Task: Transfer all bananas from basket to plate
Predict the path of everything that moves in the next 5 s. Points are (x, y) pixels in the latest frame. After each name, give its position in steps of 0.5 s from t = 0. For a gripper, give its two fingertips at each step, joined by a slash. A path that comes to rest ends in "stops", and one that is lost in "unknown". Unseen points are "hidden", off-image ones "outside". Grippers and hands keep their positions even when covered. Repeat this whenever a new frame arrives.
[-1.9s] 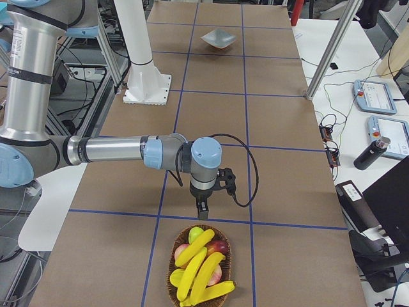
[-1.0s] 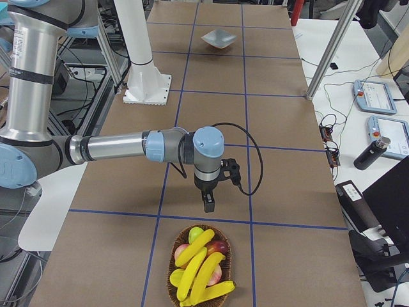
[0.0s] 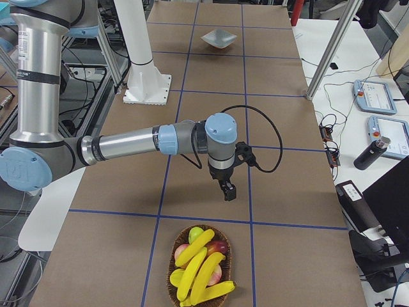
yellow banana: (195, 247) (195, 247) (195, 247) (195, 247) (195, 247) (197, 245) (202, 238) (221, 221) (239, 185) (252, 142) (254, 106)
robot's right gripper: (216, 179)/(227, 199) (211, 203)/(225, 222) (209, 221)/(224, 240) (200, 226)/(213, 246) (199, 232)/(209, 247) (201, 233)/(208, 243) (209, 225)/(216, 233) (230, 213)/(236, 221) (250, 179)/(253, 188) (263, 138)/(263, 147) (263, 103)/(262, 111)

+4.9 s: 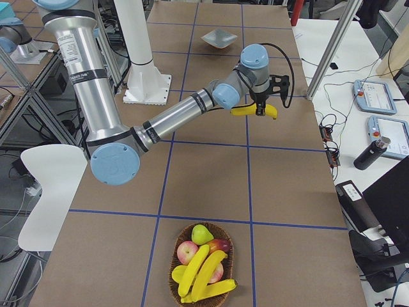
yellow banana: (254, 110) (249, 83) (243, 62) (234, 53) (227, 44) (225, 41) (223, 38) (220, 37) stops
robot's left gripper: outside (243, 11)/(239, 10) (234, 29)/(231, 26) (221, 38)/(217, 34) (214, 42)/(208, 37) (212, 43)/(207, 38) (210, 43)/(207, 41) (210, 45)/(208, 42) (211, 42)/(209, 41) (210, 39)/(209, 39) (211, 38)/(210, 39)
robot's right gripper: (264, 107)/(263, 115) (258, 77)/(256, 85) (245, 60)/(243, 67) (233, 48)/(232, 56) (228, 41)/(227, 49) (226, 37)/(225, 44) (226, 34)/(225, 42) (231, 28)/(229, 45) (240, 48)/(237, 65) (248, 78)/(247, 94) (251, 106)/(255, 122)

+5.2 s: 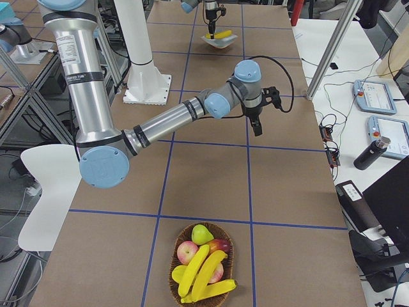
yellow banana: (206, 274) (206, 274) (206, 274) (206, 274) (206, 274) (207, 275) (208, 278) (209, 280) (210, 279) (219, 275) (238, 252)
robot's left gripper: (212, 38)/(211, 40) (214, 39)/(212, 41) (220, 27)/(217, 30) (224, 19)/(221, 21) stops
robot's right gripper: (252, 119)/(257, 135) (248, 147)/(257, 165) (246, 179)/(258, 198) (229, 212)/(243, 232) (217, 241)/(233, 259) (215, 253)/(229, 270) (211, 254)/(223, 271) (210, 257)/(220, 271) (215, 259)/(223, 269) (223, 256)/(230, 264) (248, 240)/(256, 249)

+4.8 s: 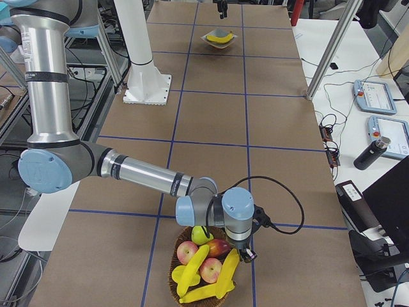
yellow banana: (228, 271) (252, 225) (264, 176) (257, 120) (248, 89) (238, 69) (228, 55) (224, 50) (221, 46) (218, 42) hidden
robot's left gripper: (224, 19)/(221, 20) (224, 19)/(221, 20) (226, 20)/(222, 21) (229, 25)/(225, 25) (228, 40)/(224, 37) (224, 44)/(220, 40) (216, 48)/(210, 42) (210, 50)/(204, 44) (206, 52)/(199, 45) (199, 54)/(196, 50) (200, 55)/(197, 52)
robot's right gripper: (235, 249)/(243, 258) (269, 218)/(277, 228) (278, 160)/(282, 168) (266, 112)/(266, 119) (259, 82)/(257, 90) (245, 64)/(243, 72) (232, 49)/(231, 56) (223, 42)/(222, 50) (221, 40)/(220, 48) (220, 38)/(220, 46) (227, 30)/(226, 48)

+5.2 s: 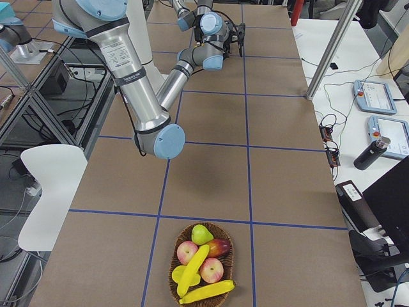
robot's left gripper: (201, 55)/(198, 52) (209, 50)/(207, 48) (209, 45)/(208, 45) (208, 42)/(207, 43) (210, 42)/(209, 44) (214, 37)/(210, 41) (220, 28)/(216, 30) (221, 26)/(217, 27) stops
robot's right gripper: (232, 34)/(230, 53) (245, 62)/(242, 79) (248, 97)/(249, 113) (247, 131)/(251, 147) (248, 149)/(255, 167) (249, 155)/(256, 174) (246, 187)/(257, 206) (219, 219)/(233, 239) (191, 243)/(208, 261) (186, 258)/(202, 275) (189, 266)/(202, 281)

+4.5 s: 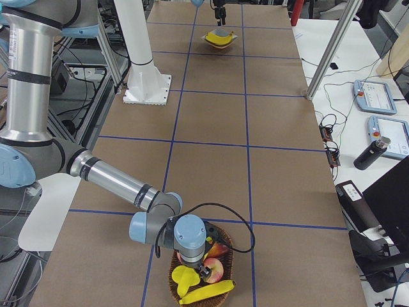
yellow banana: (191, 271) (193, 270) (194, 269) (199, 265) (211, 252) (224, 237) (243, 197) (262, 156) (265, 121) (265, 86) (250, 70)
robot's left gripper: (223, 26)/(219, 27) (223, 26)/(219, 27) (223, 26)/(219, 27) (223, 26)/(219, 27) (223, 26)/(219, 27) (223, 26)/(219, 27) (225, 27)/(221, 28) (229, 30)/(226, 29) (230, 36)/(227, 34) (230, 46)/(226, 43) (226, 49)/(220, 45)
robot's right gripper: (186, 258)/(202, 275) (189, 266)/(202, 281) (190, 268)/(199, 278) (193, 262)/(202, 271) (202, 248)/(210, 258) (223, 232)/(230, 243) (249, 201)/(252, 212) (260, 153)/(260, 163) (268, 116)/(266, 124) (263, 84)/(260, 91) (245, 65)/(243, 72)

